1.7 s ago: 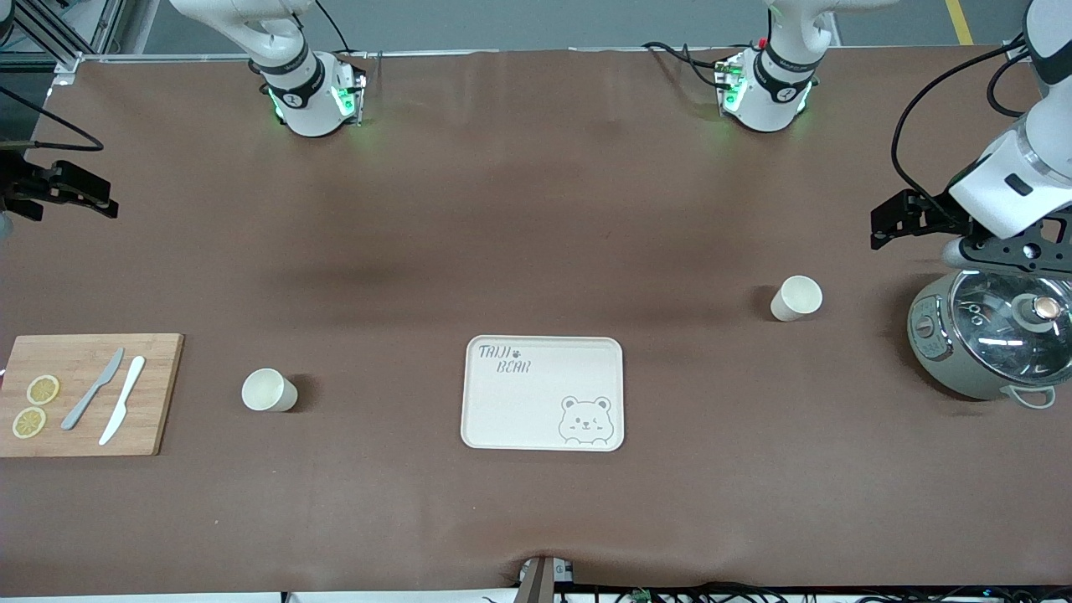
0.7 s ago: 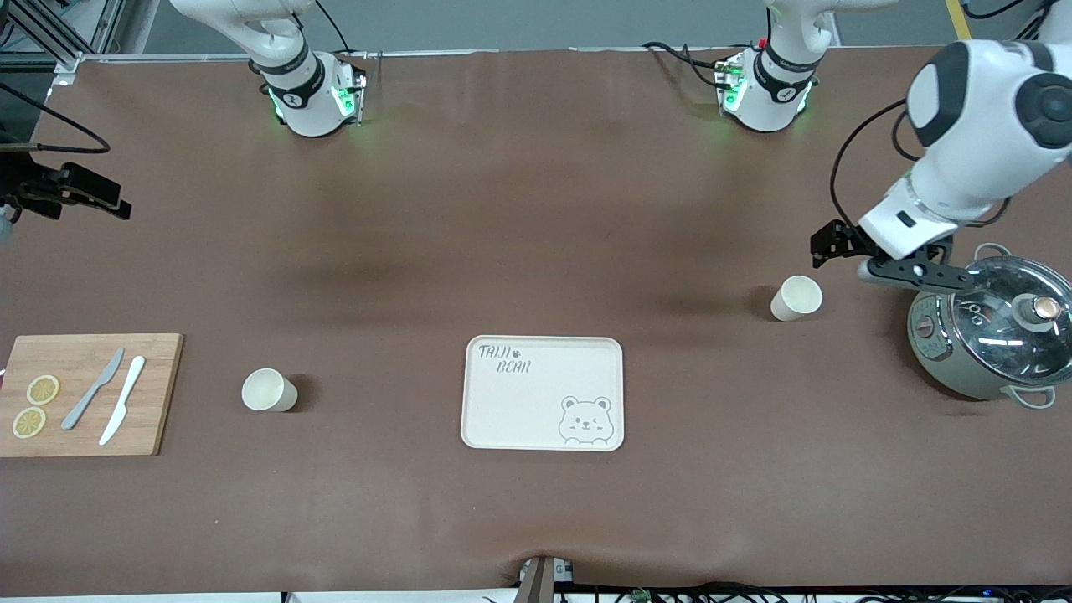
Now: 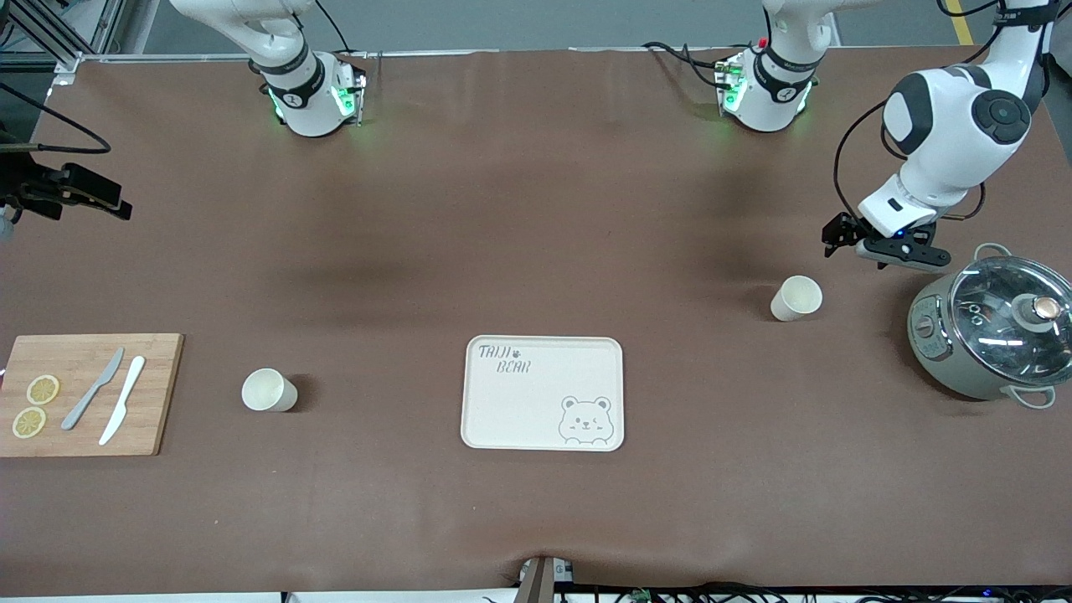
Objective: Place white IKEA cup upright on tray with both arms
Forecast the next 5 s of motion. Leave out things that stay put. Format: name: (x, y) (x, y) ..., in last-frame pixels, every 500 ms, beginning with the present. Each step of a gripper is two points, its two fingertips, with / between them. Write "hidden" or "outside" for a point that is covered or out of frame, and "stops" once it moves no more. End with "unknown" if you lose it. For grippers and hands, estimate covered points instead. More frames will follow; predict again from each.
white cup: (797, 298) (797, 298) (797, 298) (797, 298) (797, 298) (797, 298) (798, 299) (790, 311) (742, 326) (682, 332) (648, 341)
robot's left gripper: (827, 255)/(876, 265) (819, 272)/(866, 283) (806, 288)/(852, 300) (790, 300)/(835, 311) (789, 300)/(833, 311) (788, 301)/(832, 312) (799, 307)/(824, 312) (809, 320)/(811, 321) (751, 334)/(753, 334) (686, 339)/(688, 339) (632, 356)/(634, 355)
robot's right gripper: (65, 214)/(128, 214) (59, 214)/(124, 214) (48, 215)/(116, 217) (90, 246)/(156, 247) (131, 339)/(191, 332) (165, 374)/(217, 364) (177, 389)/(227, 379) (190, 398)/(239, 389) (199, 401)/(246, 391) (205, 403)/(252, 393) (213, 401)/(259, 391)

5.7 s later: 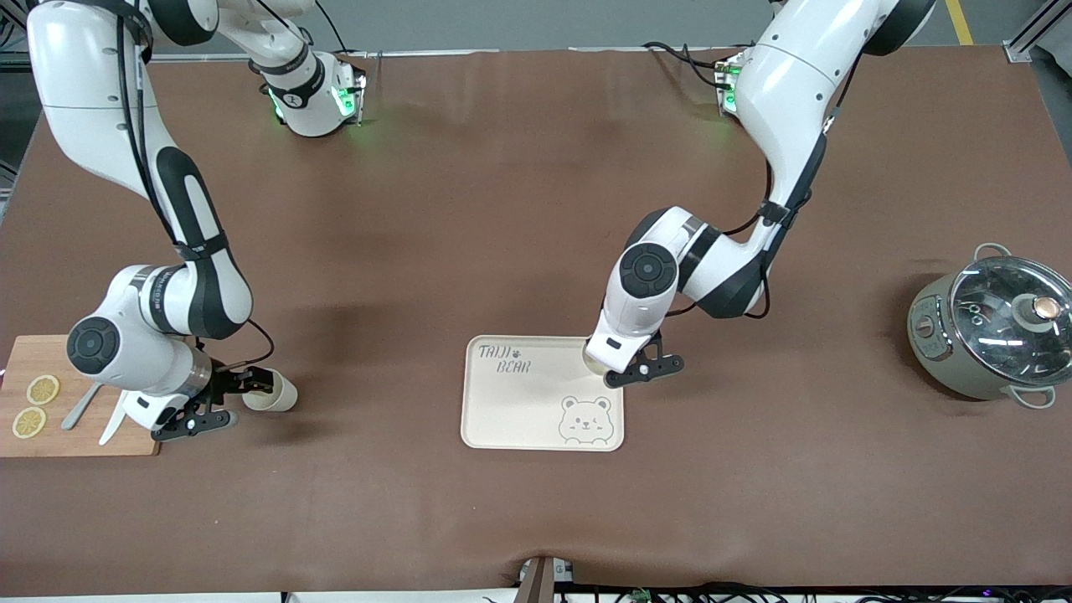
white cup: (268, 390) (268, 390) (268, 390) (268, 389) (270, 389) (277, 389) (310, 385) (368, 378) (424, 370) (463, 371) (480, 378)
robot's left gripper: (616, 354)/(618, 353) (600, 359)/(602, 359) (598, 367)/(600, 367) (604, 373)/(605, 373) (602, 376)/(612, 373) (587, 381)/(628, 371) (598, 374)/(644, 360) (649, 377)/(699, 362) (776, 405)/(831, 395) (828, 400)/(887, 396) (841, 359)/(907, 360)
robot's right gripper: (223, 400)/(268, 389) (227, 399)/(272, 388) (238, 398)/(269, 391) (254, 396)/(257, 395) (255, 396)/(256, 396) (263, 394)/(264, 394) (295, 387)/(297, 387) (350, 377)/(352, 377) (424, 357)/(426, 358) (461, 365)/(462, 366) (470, 375)/(471, 376)

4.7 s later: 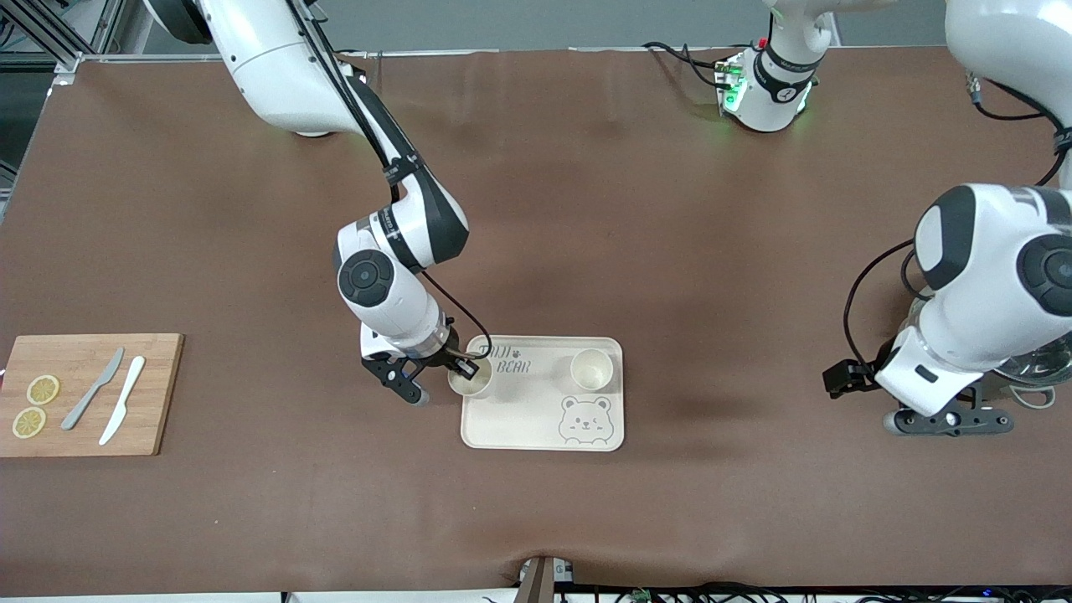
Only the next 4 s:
white cup: (471, 375) (486, 380) (496, 378) stops
robot's left gripper: (833, 393)/(895, 392) (847, 325)/(916, 326) (938, 242)/(1018, 249) (908, 242)/(985, 249) (884, 240)/(954, 249) (883, 240)/(952, 249) (886, 240)/(955, 248) (891, 239)/(961, 247) (900, 240)/(973, 248)
robot's right gripper: (462, 369)/(464, 370) (476, 375)/(477, 376) (488, 374)/(489, 376) (491, 373)/(493, 374) (482, 368)/(499, 380) (464, 365)/(501, 389) (435, 330)/(478, 356) (369, 243)/(418, 269) (237, 209)/(291, 223)

